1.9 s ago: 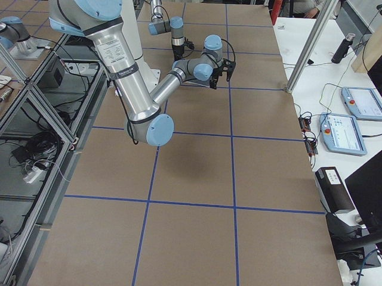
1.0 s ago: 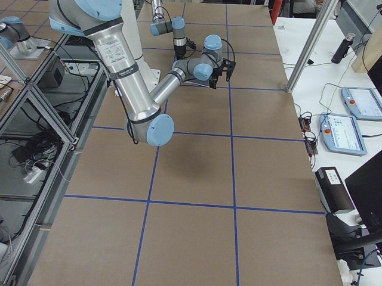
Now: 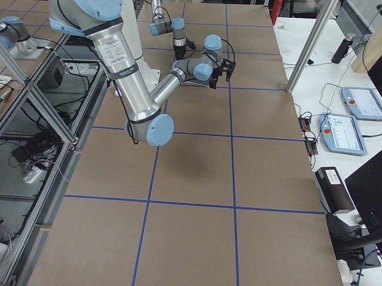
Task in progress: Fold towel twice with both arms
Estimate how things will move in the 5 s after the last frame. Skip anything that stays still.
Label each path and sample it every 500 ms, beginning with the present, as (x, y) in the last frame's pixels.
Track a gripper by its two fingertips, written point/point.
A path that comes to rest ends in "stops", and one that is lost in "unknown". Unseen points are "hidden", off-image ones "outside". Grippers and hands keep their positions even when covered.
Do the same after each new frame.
grey and pink towel: (198, 76) (198, 76) (198, 76) (199, 76) (201, 75) (204, 75) (205, 75) (207, 76) stops
robot's left gripper: (180, 70)/(183, 72) (180, 70)/(182, 73) (181, 71)/(182, 71) (184, 69)/(184, 69) (190, 69)/(190, 69) (203, 67)/(203, 67) (206, 71)/(206, 71) (208, 72)/(209, 72) (211, 70)/(211, 70) (213, 69)/(213, 69) (213, 70)/(215, 70)

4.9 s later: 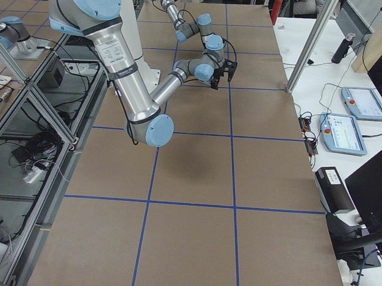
robot's left gripper: (214, 70)/(214, 70) (212, 68)/(218, 70) (212, 68)/(219, 70) (213, 71)/(221, 73) (216, 73)/(224, 74) (221, 70)/(229, 71) (229, 60)/(238, 61) (236, 43)/(242, 47) (237, 19)/(239, 27) (232, 2)/(232, 7) outside/(221, 3)
robot's right gripper: (222, 76)/(216, 88) (222, 76)/(216, 88) (221, 76)/(216, 88) (221, 76)/(216, 89) (221, 77)/(216, 89) (222, 76)/(216, 88) (224, 77)/(219, 90) (234, 94)/(232, 106) (242, 114)/(247, 125) (242, 132)/(246, 148) (235, 148)/(237, 165)

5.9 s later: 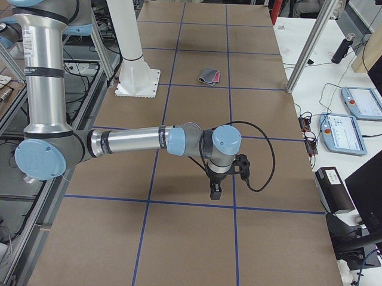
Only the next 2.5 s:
robot's right gripper: (211, 174)/(213, 195) (202, 181)/(203, 203) (199, 184)/(198, 206) (197, 187)/(196, 209) stops

